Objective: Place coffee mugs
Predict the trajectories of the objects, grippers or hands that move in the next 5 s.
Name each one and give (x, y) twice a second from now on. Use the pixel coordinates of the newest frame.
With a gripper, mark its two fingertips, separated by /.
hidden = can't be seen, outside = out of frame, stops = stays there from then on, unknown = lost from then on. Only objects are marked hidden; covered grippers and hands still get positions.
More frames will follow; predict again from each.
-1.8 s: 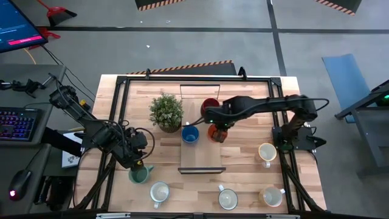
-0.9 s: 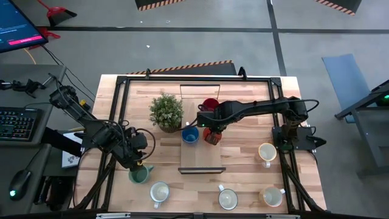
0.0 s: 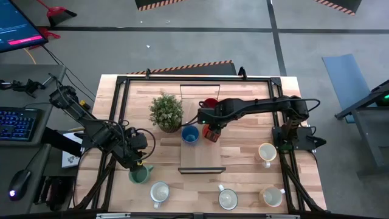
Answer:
robot's left gripper: (145, 150)/(146, 154) (146, 150)/(146, 154) (146, 150)/(146, 154) (146, 150)/(147, 155) (147, 151)/(148, 155) (156, 155)/(158, 159) (159, 151)/(160, 155) stops
robot's right gripper: (213, 127)/(215, 123) (213, 123)/(215, 119) (227, 120)/(230, 115) (246, 127)/(248, 122) (252, 136)/(255, 132) (261, 145)/(264, 142) (261, 156)/(265, 153) (259, 158)/(263, 155) (258, 158)/(262, 156) (259, 157)/(260, 157) (255, 146)/(255, 146)

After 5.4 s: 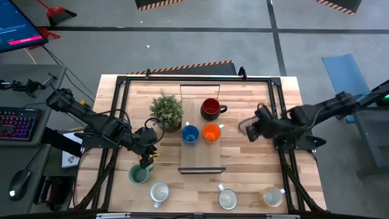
pale pink mug with yellow rim: (248, 127) (231, 105) (214, 83) (198, 89) (193, 101) (191, 106) stops
robot's right gripper: (246, 127)/(246, 127) (236, 97)/(236, 97) (218, 82)/(218, 82) (199, 93)/(199, 93) (193, 104)/(193, 104) (190, 111)/(190, 111) (189, 111)/(189, 111) (190, 112)/(190, 112) (189, 112)/(189, 112) stops

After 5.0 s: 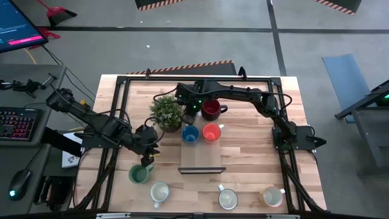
robot's right gripper: (188, 115)/(189, 112) (189, 114)/(191, 110) (188, 140)/(189, 137) (190, 153)/(190, 150) (190, 151)/(191, 148) (190, 144)/(190, 142) (190, 145)/(191, 142) (205, 153)/(205, 150) (210, 148)/(210, 145) (209, 145)/(209, 142) (209, 140)/(209, 136)

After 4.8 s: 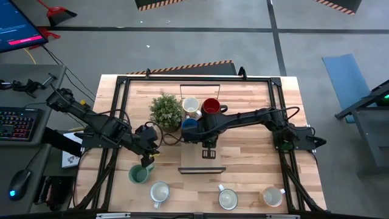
robot's left gripper: (158, 148)/(159, 153) (158, 148)/(160, 153) (158, 148)/(159, 153) (159, 148)/(160, 153) (174, 142)/(176, 147) (182, 152)/(183, 157) (156, 171)/(158, 176) (143, 176)/(145, 180) (143, 178)/(146, 182) (141, 176)/(144, 180) (136, 181)/(140, 186)
robot's right gripper: (209, 142)/(209, 139) (209, 138)/(209, 135) (209, 138)/(209, 135) (238, 147)/(239, 144) (241, 156)/(241, 153) (242, 159)/(241, 156) stops

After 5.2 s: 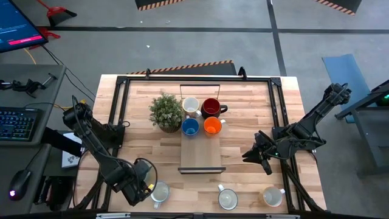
robot's left gripper: (135, 181)/(140, 187) (140, 179)/(144, 186) (143, 177)/(147, 184) (143, 176)/(148, 183) (143, 177)/(144, 179) (143, 174)/(143, 174) (151, 154)/(151, 154) (173, 146)/(173, 146) (187, 153)/(187, 153) (190, 156)/(190, 156) (189, 156)/(190, 157)

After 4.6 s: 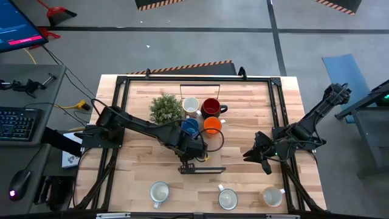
robot's left gripper: (190, 156)/(190, 156) (190, 156)/(190, 157) (192, 155)/(193, 157) (194, 153)/(194, 157) (175, 154)/(176, 157) (176, 150)/(177, 153) (178, 146)/(179, 149) (175, 144)/(176, 147) (162, 163)/(162, 166) (161, 165)/(162, 169) (154, 165)/(155, 168)
robot's right gripper: (243, 160)/(243, 157) (243, 160)/(243, 157) (244, 160)/(243, 158) (245, 161)/(244, 158) (245, 161)/(244, 158) (245, 162)/(245, 159) (245, 162)/(245, 159) (246, 162)/(245, 159) (248, 165)/(247, 163) (263, 170)/(263, 169) (270, 184)/(270, 184)

